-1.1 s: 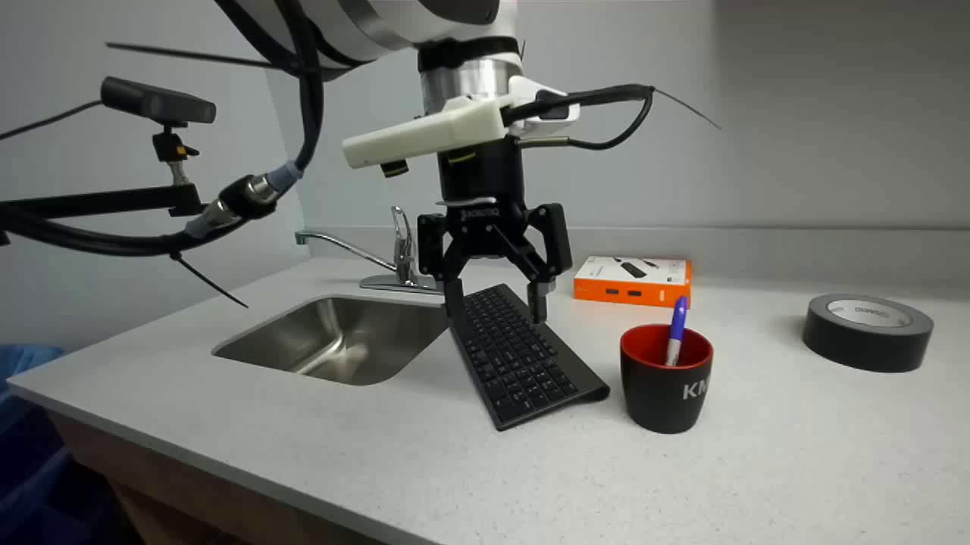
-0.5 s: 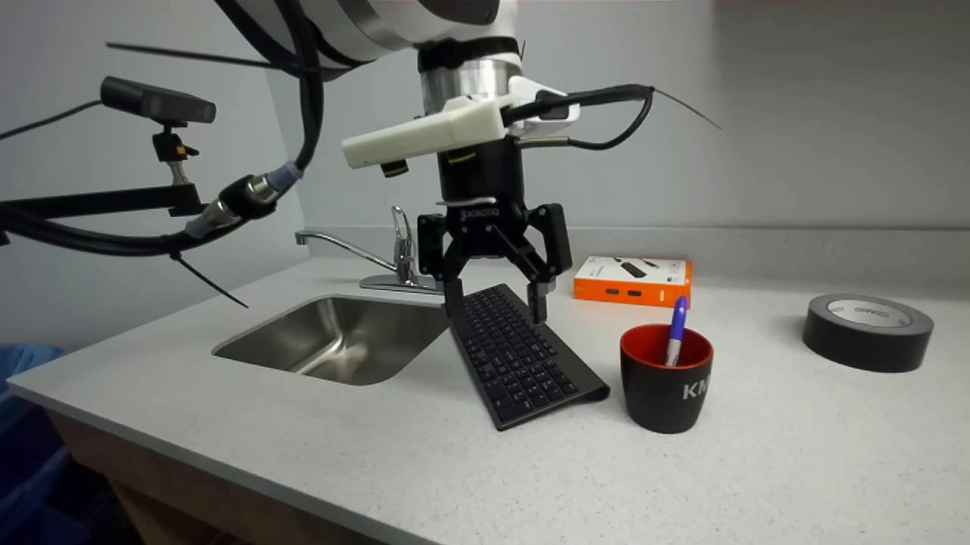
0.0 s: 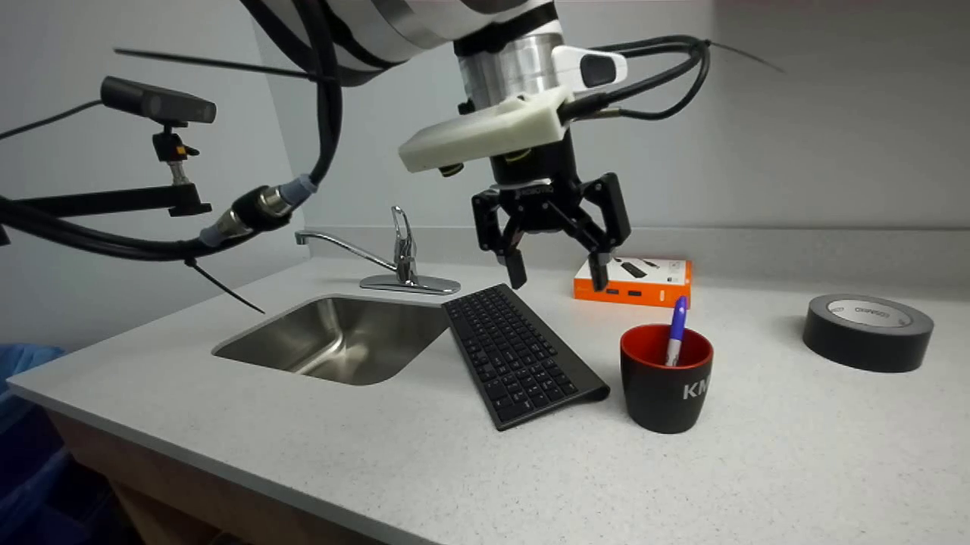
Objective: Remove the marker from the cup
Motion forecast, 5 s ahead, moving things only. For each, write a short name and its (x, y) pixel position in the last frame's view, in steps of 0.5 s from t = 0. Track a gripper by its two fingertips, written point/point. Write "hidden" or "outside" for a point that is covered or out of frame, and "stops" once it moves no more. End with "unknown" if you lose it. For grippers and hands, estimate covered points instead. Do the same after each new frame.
blue-capped marker: (673, 354) (673, 354) (673, 354) (673, 354) (673, 348) (672, 336) (668, 324) (639, 313) (611, 301) (627, 283) (684, 298)
gripper: (599, 287)/(522, 286) (726, 269)/(634, 266) (733, 278)/(640, 273) (720, 301)/(638, 295) (715, 315)/(647, 306) (697, 317)/(674, 313) (700, 272)/(690, 271) (673, 205)/(664, 205) (619, 257)/(611, 256) (662, 246)/(654, 245) (724, 274)/(716, 272)

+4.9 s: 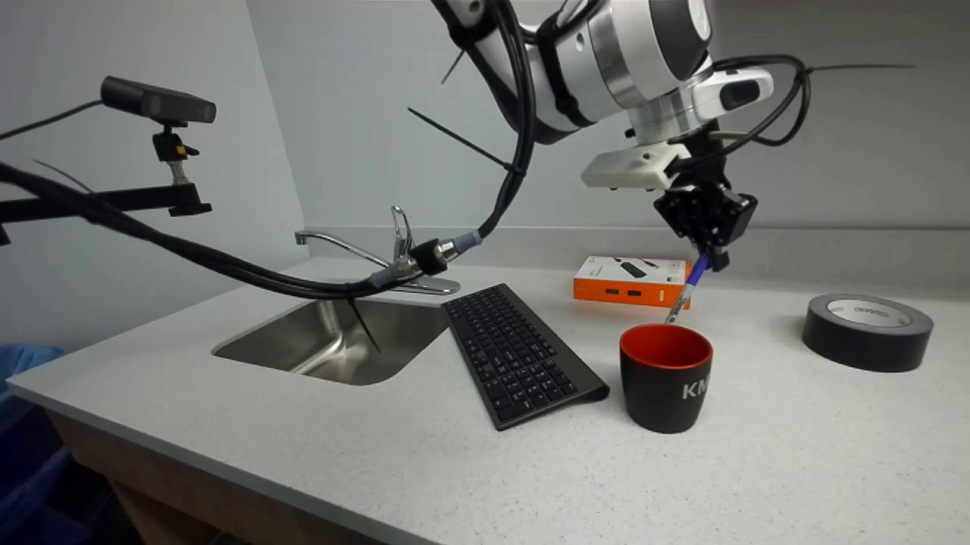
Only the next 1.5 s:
blue-capped marker: (685, 295) (675, 314) (690, 349) (693, 354)
gripper: (722, 268)/(715, 266) (715, 299)/(708, 297) (726, 311)/(696, 301) (736, 306)/(686, 290)

